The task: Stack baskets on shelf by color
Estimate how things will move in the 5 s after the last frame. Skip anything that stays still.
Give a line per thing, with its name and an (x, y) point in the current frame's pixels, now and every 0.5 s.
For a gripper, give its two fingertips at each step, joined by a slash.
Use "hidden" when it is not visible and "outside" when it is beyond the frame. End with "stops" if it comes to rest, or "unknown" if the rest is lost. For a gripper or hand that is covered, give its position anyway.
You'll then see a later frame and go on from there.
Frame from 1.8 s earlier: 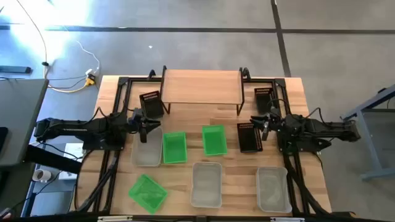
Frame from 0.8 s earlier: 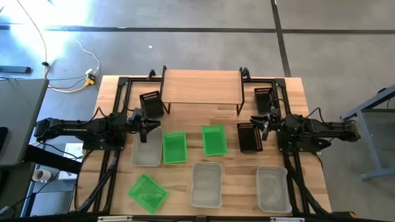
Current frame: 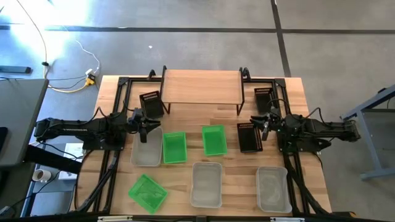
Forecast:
robot's left gripper: (161, 123)/(161, 124) (160, 122)/(161, 124) (160, 121)/(161, 122) (160, 118)/(161, 119) (160, 109)/(160, 111) (164, 114)/(165, 117) (171, 134)/(172, 138) (174, 154)/(175, 158) (176, 158)/(176, 162) (174, 159)/(174, 163) (174, 162)/(174, 163)

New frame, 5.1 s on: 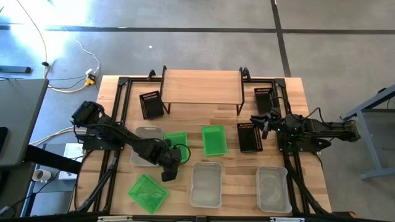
green plastic basket: (176, 147) (185, 134) (182, 103) (179, 83) (177, 81) stops
robot's left gripper: (174, 163)/(174, 163) (182, 149)/(182, 149) (182, 116)/(182, 116) (175, 95)/(175, 95) (174, 94)/(174, 94) (172, 95)/(172, 95) (172, 94)/(172, 96) (172, 93)/(172, 97) (170, 91)/(170, 95) (169, 99)/(170, 103) (162, 111)/(162, 115)
robot's right gripper: (250, 119)/(250, 117) (250, 119)/(250, 117) (250, 119)/(250, 117) (250, 118)/(250, 117) (250, 118)/(250, 117) (250, 118)/(250, 116) (250, 118)/(250, 116) (249, 119)/(250, 117) (251, 115)/(251, 114) (247, 113)/(247, 111) (225, 144)/(225, 141)

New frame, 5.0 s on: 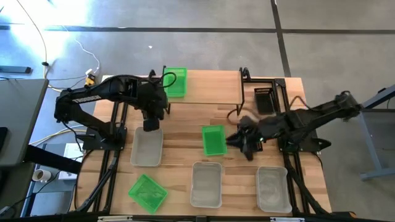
translucent grey basket: (207, 184) (207, 184) (207, 184) (207, 184) (207, 184) (206, 184) (206, 184) (204, 173) (203, 142) (206, 104) (204, 82)
robot's right gripper: (225, 144)/(225, 141) (213, 172)/(213, 169) (209, 200)/(209, 193) (211, 211)/(210, 204) (208, 214)/(207, 207) (210, 207)/(210, 202) (210, 212)/(210, 212) (207, 202)/(207, 202) (207, 164)/(207, 164) (210, 124)/(210, 124) (208, 104)/(208, 104)

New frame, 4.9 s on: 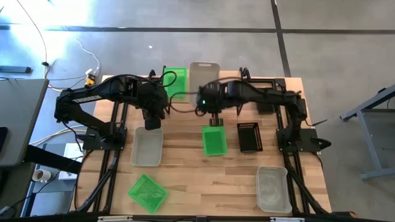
robot's left gripper: (163, 109)/(164, 113) (163, 108)/(164, 113) (163, 108)/(164, 113) (163, 108)/(164, 113) (163, 108)/(164, 113) (163, 109)/(164, 113) (163, 108)/(164, 113) (155, 110)/(156, 117) (149, 114)/(150, 120) stops
robot's right gripper: (208, 106)/(208, 106) (210, 99)/(210, 99) (209, 101)/(209, 101) (210, 100)/(210, 100) (208, 101)/(207, 97) (211, 97)/(211, 93) (213, 105)/(214, 101) (211, 125)/(212, 121) (211, 132)/(213, 128) (211, 126)/(212, 122) (216, 112)/(217, 108)

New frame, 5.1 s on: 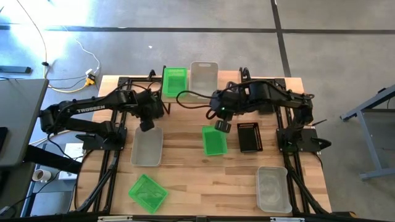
black slotted basket: (152, 105) (152, 105) (152, 105) (152, 105) (149, 99) (145, 91) (142, 84) (144, 78) (155, 87) (170, 107) (176, 116)
robot's left gripper: (149, 114)/(150, 119) (145, 107)/(149, 109) (137, 101)/(142, 101) (138, 106)/(143, 106) (141, 107)/(141, 107) (140, 97)/(140, 97) (128, 80)/(128, 80) (131, 69)/(131, 69) (148, 82)/(148, 82) (163, 101)/(163, 101) (172, 117)/(172, 117)
robot's right gripper: (217, 111)/(218, 107) (217, 110)/(218, 105) (218, 104)/(219, 100) (221, 97)/(221, 92) (221, 97)/(221, 92) (221, 97)/(221, 92) (221, 97)/(221, 92) (219, 104)/(220, 100) (217, 125)/(218, 121) (211, 143)/(211, 138) (201, 154)/(200, 149)

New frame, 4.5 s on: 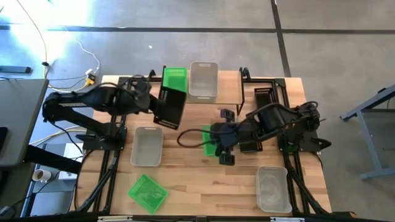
black slotted basket: (170, 107) (176, 116) (183, 124) (187, 130) (190, 130) (193, 130) (197, 129) (199, 129) (201, 129) (205, 127) (212, 107)
robot's left gripper: (163, 101)/(163, 101) (172, 117)/(172, 117) (176, 123)/(176, 123) (178, 125)/(179, 125) (182, 125)/(182, 125) (184, 125)/(184, 125) (187, 124)/(187, 124) (186, 128)/(190, 131) (185, 128)/(189, 133) (185, 125)/(189, 131) (181, 115)/(185, 121)
robot's right gripper: (211, 143)/(211, 138) (201, 154)/(200, 149) (194, 157)/(192, 151) (190, 156)/(188, 149) (193, 153)/(192, 146) (197, 150)/(197, 148) (200, 145)/(200, 145) (202, 144)/(202, 144) (204, 147)/(204, 147) (210, 147)/(210, 147) (215, 127)/(215, 127)

